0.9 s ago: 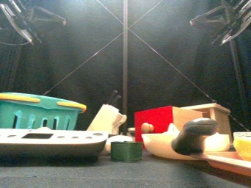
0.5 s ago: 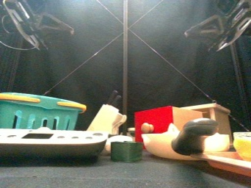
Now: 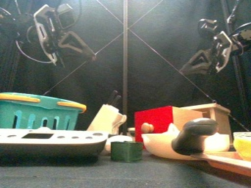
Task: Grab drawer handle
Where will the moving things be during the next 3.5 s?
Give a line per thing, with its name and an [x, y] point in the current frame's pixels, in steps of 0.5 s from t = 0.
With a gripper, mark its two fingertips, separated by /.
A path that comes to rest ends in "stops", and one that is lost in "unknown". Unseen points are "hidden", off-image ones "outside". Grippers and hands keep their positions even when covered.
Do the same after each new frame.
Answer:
left gripper: [95, 57]/[94, 60] [122, 82]/[119, 98] [129, 96]/[124, 108] [136, 109]/[129, 117] [142, 119]/[133, 124] [150, 126]/[138, 129] [152, 128]/[142, 130] [154, 131]/[145, 132]
right gripper: [180, 71]/[182, 73] [192, 93]/[194, 95] [197, 99]/[199, 100] [201, 102]/[203, 104] [203, 103]/[205, 104] stops

